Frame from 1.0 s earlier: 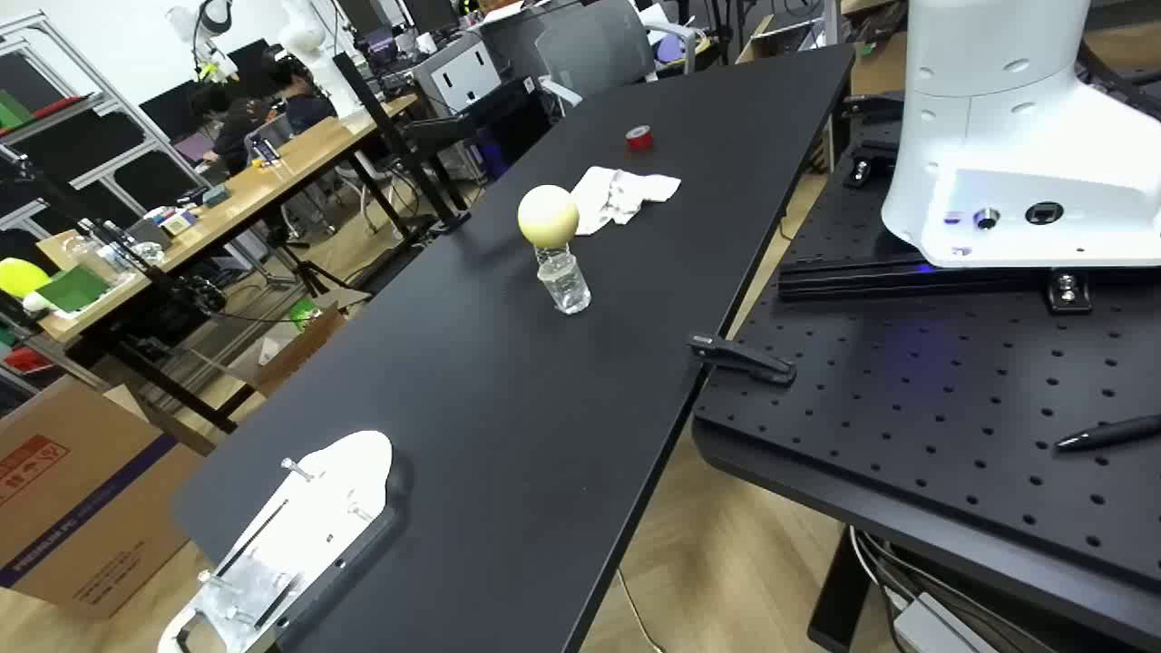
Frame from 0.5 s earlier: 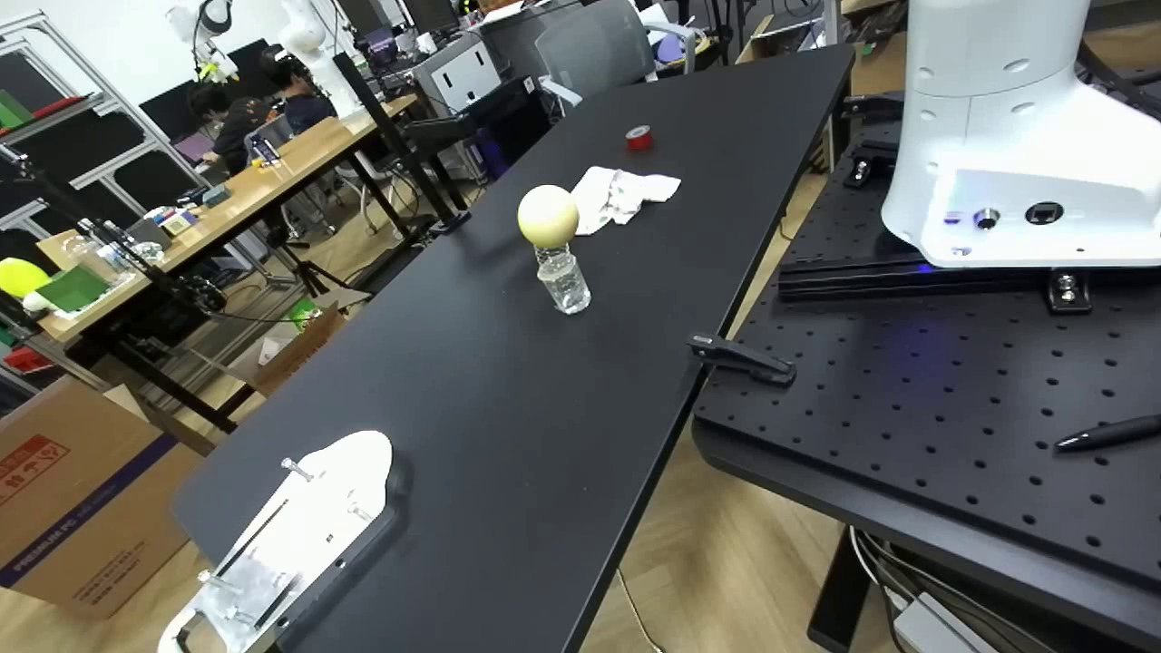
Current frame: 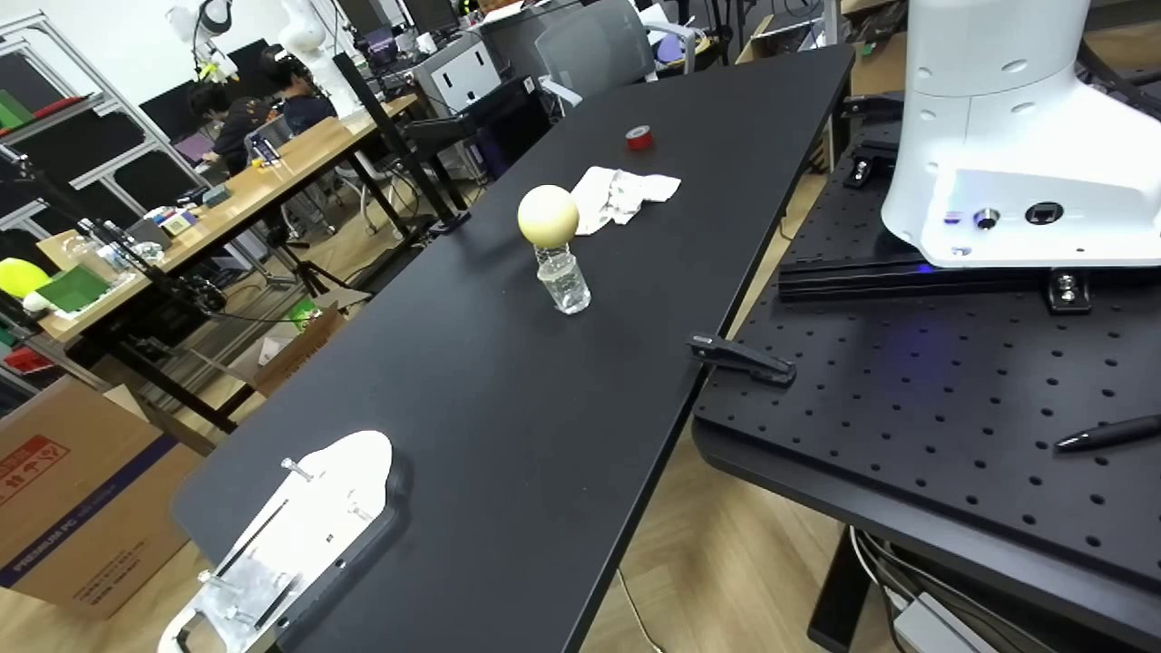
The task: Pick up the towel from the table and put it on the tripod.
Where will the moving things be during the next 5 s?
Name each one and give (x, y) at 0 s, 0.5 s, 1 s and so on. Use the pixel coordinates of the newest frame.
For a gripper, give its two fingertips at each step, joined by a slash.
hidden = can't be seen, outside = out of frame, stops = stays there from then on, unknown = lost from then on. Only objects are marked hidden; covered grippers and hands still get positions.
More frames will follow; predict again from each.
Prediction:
white towel: (619, 194) (619, 194) (619, 194) (619, 194) (619, 194) (619, 194) (616, 193) (610, 190) (604, 187) (543, 129) (464, 80)
robot gripper: outside (566, 25)/(532, 49) (580, 50)/(547, 78) (584, 78)/(554, 108) (593, 111)/(568, 143) (604, 142)/(585, 173) (606, 156)/(593, 182) (601, 157)/(592, 173) (595, 158)/(591, 163) (531, 88)/(526, 94) (444, 27)/(439, 31)

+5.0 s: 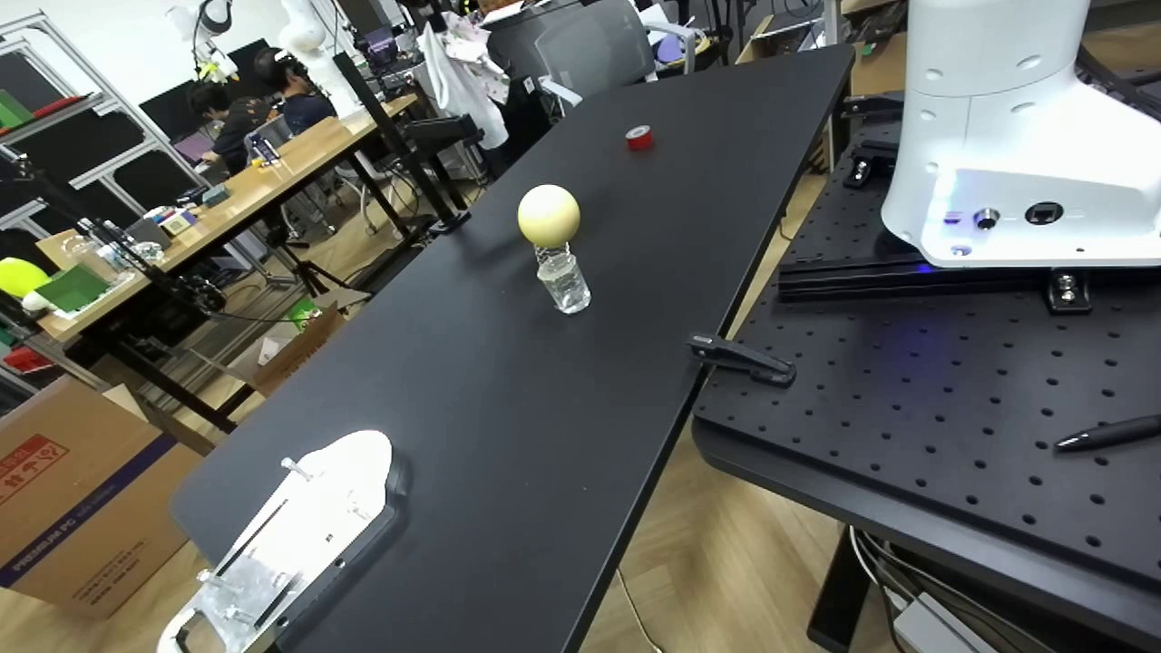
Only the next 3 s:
white towel: (464, 80) (438, 91) (429, 103) (456, 115) (462, 121) stops
robot gripper: (444, 27)/(439, 31) (417, 56)/(412, 61) (413, 83)/(408, 88) (459, 98)/(453, 103) (468, 101)/(460, 109) (462, 85)/(443, 105) (457, 71)/(428, 102)

